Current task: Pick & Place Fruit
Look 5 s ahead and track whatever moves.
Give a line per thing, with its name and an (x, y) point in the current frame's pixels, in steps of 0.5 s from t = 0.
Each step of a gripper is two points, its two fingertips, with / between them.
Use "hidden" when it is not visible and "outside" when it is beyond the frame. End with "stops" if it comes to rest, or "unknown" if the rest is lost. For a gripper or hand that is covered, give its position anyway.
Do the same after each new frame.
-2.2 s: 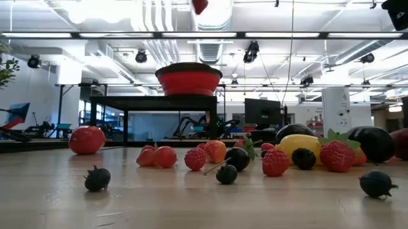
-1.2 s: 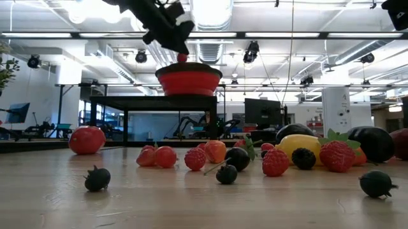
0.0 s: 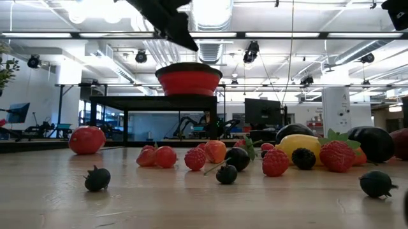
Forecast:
dark blueberry: (97, 179) (97, 179) (97, 179) (97, 179) (97, 179) (97, 179) (93, 179) (86, 179) (98, 161) (131, 116) (164, 70)
dark cherry with green stem: (407, 207) (404, 204) (400, 200) (396, 201) (394, 201) stops
robot's left gripper: (190, 37)/(194, 38) (195, 8)/(194, 4) (178, 14)/(168, 8) (171, 32)/(150, 25) (159, 78)/(125, 77) (138, 137)/(78, 143) (123, 166)/(74, 173) (100, 183)/(75, 186) (139, 145)/(122, 146) (218, 14)/(217, 10) (193, 8)/(195, 7)

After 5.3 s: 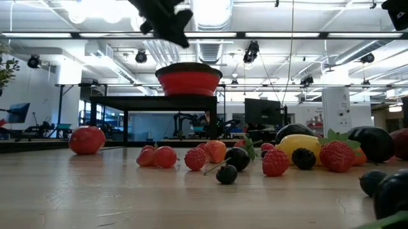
robot's left gripper: (181, 38)/(184, 38) (171, 56)/(174, 55) (170, 56)/(175, 54) (180, 53)/(186, 49) (195, 30)/(197, 25) (199, 15)/(195, 8) (202, 46)/(194, 40) (200, 83)/(200, 77) (186, 119)/(192, 115) (181, 137)/(187, 136) (179, 149)/(183, 149)

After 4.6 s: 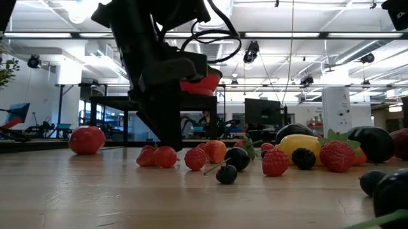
small strawberry with leaves: (147, 158) (142, 156) (136, 155) (164, 92) (193, 28) (193, 30) (182, 52) hidden hidden hidden hidden
robot's left gripper: (181, 140)/(187, 139) (179, 150)/(182, 149) (182, 145)/(182, 145) (194, 84)/(194, 84) (206, 1)/(206, 0) (197, 8)/(197, 8) (187, 33)/(187, 33) (184, 47)/(184, 47) (186, 60)/(191, 59) (204, 21)/(208, 17) outside

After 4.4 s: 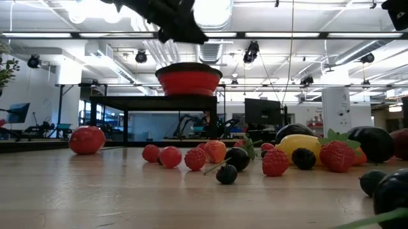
robot's left gripper: (200, 29)/(205, 25) (211, 0)/outside (224, 30)/(224, 24) (231, 71)/(231, 68) (240, 71)/(241, 67) (248, 49)/(248, 43) (256, 32)/(257, 19) (237, 37)/(237, 26) (217, 43)/(213, 31) (209, 1)/outside (227, 23)/(224, 14)

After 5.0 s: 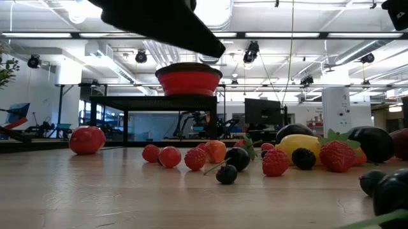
red raspberry: (151, 153) (151, 153) (151, 153) (151, 153) (151, 153) (151, 153) (151, 153) (152, 154) (159, 144) (207, 74) (222, 32)
robot's left gripper: (227, 23)/(224, 14) (196, 92)/(196, 90) (185, 85)/(184, 83) (177, 100)/(173, 98) (171, 121)/(164, 118) (168, 136)/(161, 136) (169, 140)/(163, 140) (168, 142)/(163, 143) (176, 131)/(173, 130) (215, 58)/(216, 54) (218, 18)/(221, 16)

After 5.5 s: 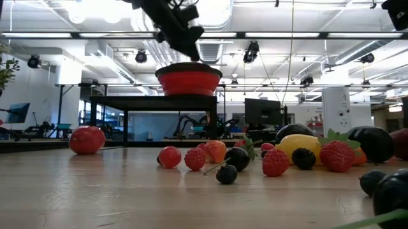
small dark berry: (163, 159) (163, 159) (163, 159) (163, 159) (163, 159) (163, 159) (163, 159) (161, 159) (172, 134) (193, 92) (205, 67)
robot's left gripper: (191, 49)/(195, 49) (181, 57)/(190, 58) (204, 28)/(206, 23) (202, 34)/(192, 27) (195, 53)/(179, 49) (193, 95)/(175, 96) (185, 134)/(165, 139) (179, 150)/(162, 155) (173, 153)/(166, 155) (188, 95)/(183, 94) (212, 39)/(213, 40)

